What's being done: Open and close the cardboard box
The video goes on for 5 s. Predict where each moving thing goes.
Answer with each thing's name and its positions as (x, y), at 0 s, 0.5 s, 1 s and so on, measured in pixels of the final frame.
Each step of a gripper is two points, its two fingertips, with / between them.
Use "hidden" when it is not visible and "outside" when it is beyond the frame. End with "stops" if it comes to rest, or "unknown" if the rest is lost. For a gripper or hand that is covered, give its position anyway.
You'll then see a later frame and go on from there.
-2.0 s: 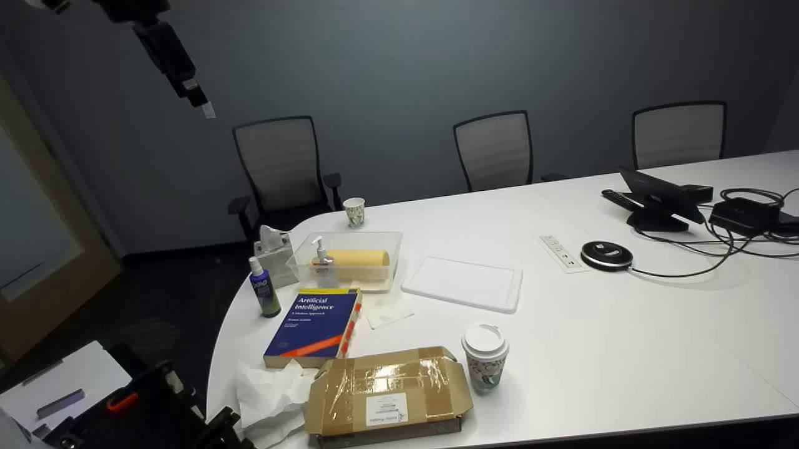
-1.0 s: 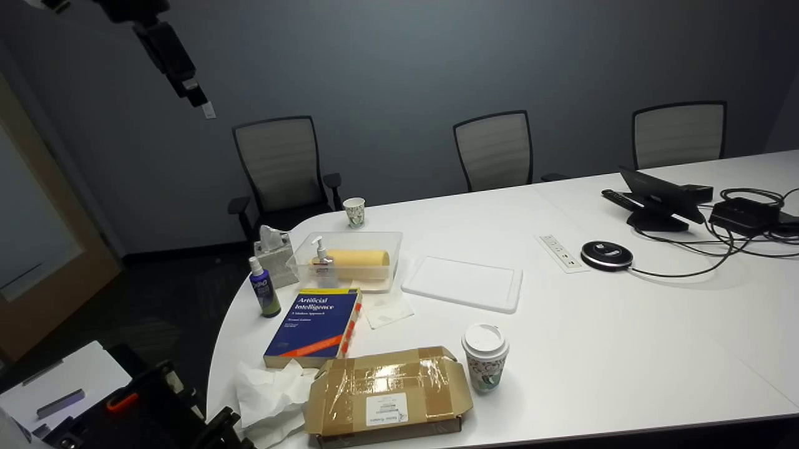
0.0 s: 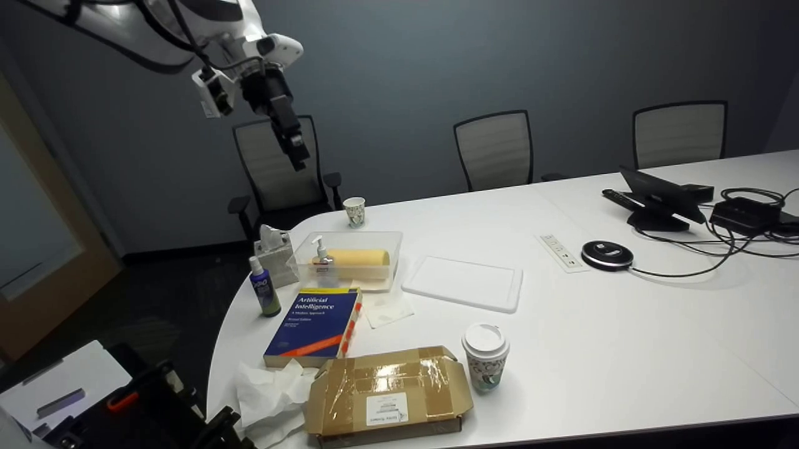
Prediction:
brown cardboard box: (388, 397) (388, 397) (388, 397) (388, 397) (388, 397) (388, 397) (388, 397) (387, 393) (388, 375) (380, 371) (368, 372)
gripper: (306, 161)/(302, 170) (319, 220)/(319, 232) (336, 271)/(336, 283) (362, 314)/(360, 323) (370, 341)/(367, 347) (369, 355)/(367, 360) (372, 364)/(371, 368) (372, 367)/(371, 368) (373, 346)/(373, 346) (371, 332)/(371, 332) (352, 341)/(353, 340)

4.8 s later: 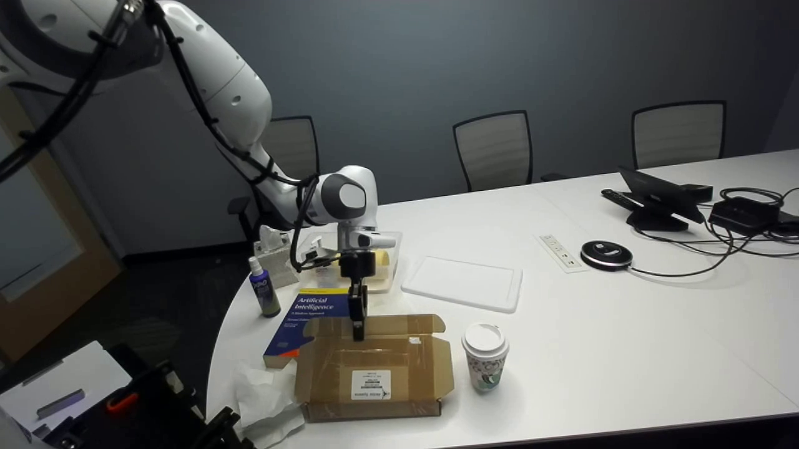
brown cardboard box: (373, 370) (361, 373) (352, 375) (350, 377) (352, 378) (355, 379) (358, 378) (361, 377) stops
crumpled white tissue: (270, 400) (259, 399) (253, 402) stops
gripper: (360, 338)/(360, 337) (344, 342)/(345, 341) (329, 343)/(330, 341) (320, 345)/(322, 342) (320, 345)/(322, 343) (321, 347)/(323, 345) (325, 342)/(327, 339) (332, 343)/(333, 340) (342, 347)/(342, 346) (344, 342)/(344, 342) (345, 338)/(345, 338)

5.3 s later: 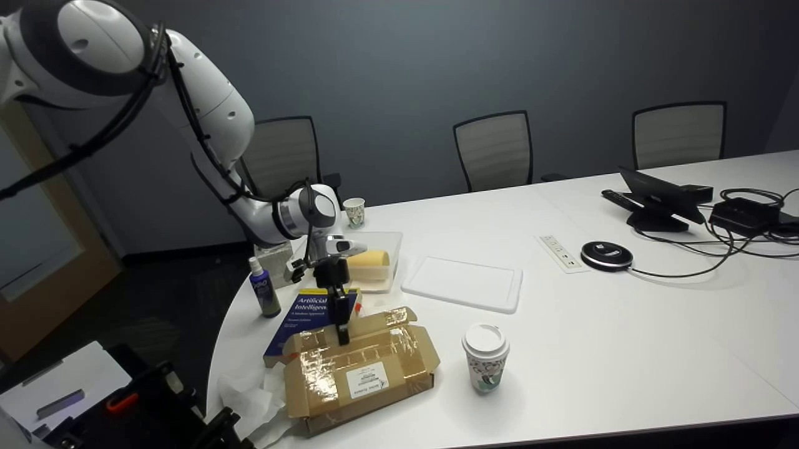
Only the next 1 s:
gripper: (345, 342)/(344, 342) (346, 345)/(343, 346) (360, 321)/(353, 319)

